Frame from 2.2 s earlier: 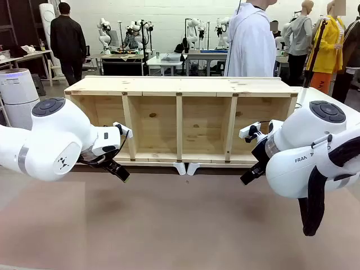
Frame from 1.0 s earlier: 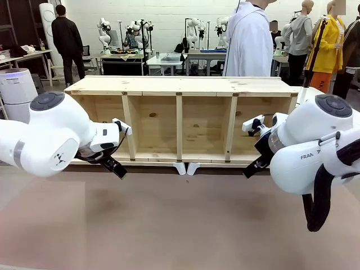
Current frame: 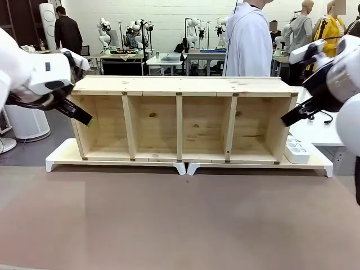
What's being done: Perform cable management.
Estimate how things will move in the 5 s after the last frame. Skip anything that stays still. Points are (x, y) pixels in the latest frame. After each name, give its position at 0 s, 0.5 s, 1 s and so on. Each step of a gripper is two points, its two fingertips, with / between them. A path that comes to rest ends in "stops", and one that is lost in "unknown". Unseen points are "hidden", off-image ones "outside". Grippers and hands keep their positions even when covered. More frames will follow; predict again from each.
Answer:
robot's left gripper: (90, 123)/(68, 109) (67, 118)/(45, 105) (58, 117)/(36, 105) stops
robot's right gripper: (311, 109)/(284, 123) (339, 102)/(307, 114) (341, 104)/(310, 116) stops

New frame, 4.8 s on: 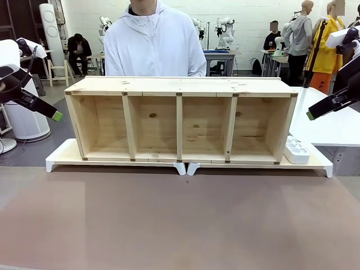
black power cable with plug: hidden hidden hidden (150, 169) (148, 176) (148, 182) (152, 185) (149, 192) stops
robot's right gripper: (342, 103)/(310, 115) (342, 103)/(310, 115) (342, 103)/(310, 115) (342, 103)/(310, 115) (342, 103)/(310, 115) (342, 103)/(310, 115) (342, 103)/(310, 115) (342, 103)/(310, 115) (342, 103)/(310, 115) (310, 113)/(283, 125) (238, 123)/(220, 135)

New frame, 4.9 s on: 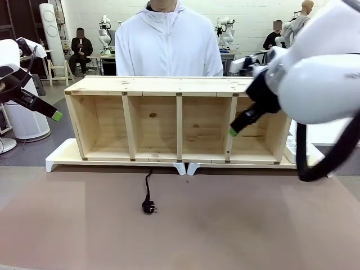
robot's right gripper: (248, 121)/(228, 133) (211, 137)/(194, 147) (193, 150)/(172, 157) (183, 160)/(160, 167) (158, 177)/(135, 185) (163, 187)/(139, 195) (166, 188)/(142, 194) (168, 193)/(144, 198) stops

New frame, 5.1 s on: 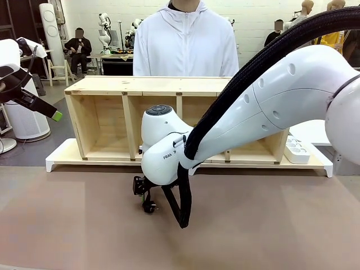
black power cable with plug: (148, 192) (148, 192) (150, 192) (152, 192) (154, 192) (156, 191) (159, 191) (160, 191) (160, 191) (164, 187) (172, 186)
robot's right gripper: (167, 194)/(143, 199) (167, 194)/(143, 199) (166, 195)/(145, 200) (164, 196)/(147, 200) (158, 199)/(154, 200) (160, 199)/(156, 199) (160, 199)/(157, 200) (160, 199)/(157, 200) (160, 199)/(157, 200) (162, 197)/(159, 198) (187, 199)/(183, 200)

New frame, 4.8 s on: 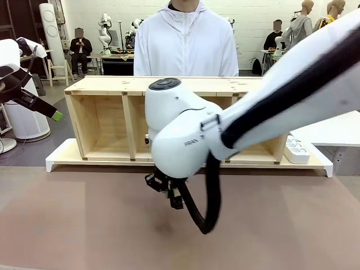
black power cable with plug: (168, 184) (180, 188) (191, 192) (200, 193) (204, 189) (222, 180) (256, 164) (268, 153) (268, 150) (266, 146) (261, 139)
robot's right gripper: (173, 195)/(169, 196) (201, 210)/(196, 211) (215, 213)/(210, 214) (215, 213)/(211, 213) (223, 214)/(218, 215) (264, 195)/(258, 195) (320, 173)/(314, 172) (344, 155)/(337, 154) (343, 147)/(337, 147) (342, 146)/(337, 145) (327, 129)/(323, 129)

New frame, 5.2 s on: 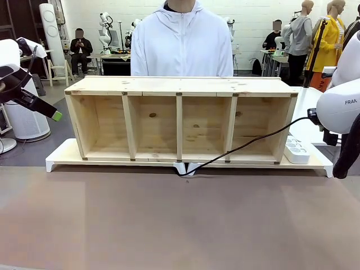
black power cable with plug: (259, 138) (259, 139) (263, 140) (259, 146) stops
robot's right gripper: (327, 129)/(322, 129) (325, 131)/(321, 130) (330, 124)/(326, 124) (314, 118)/(311, 118) (311, 119)/(308, 119) (311, 119)/(308, 119) (311, 119)/(308, 119) (311, 119)/(308, 119) (311, 119)/(308, 119) (315, 119)/(304, 119) (322, 119)/(299, 119)

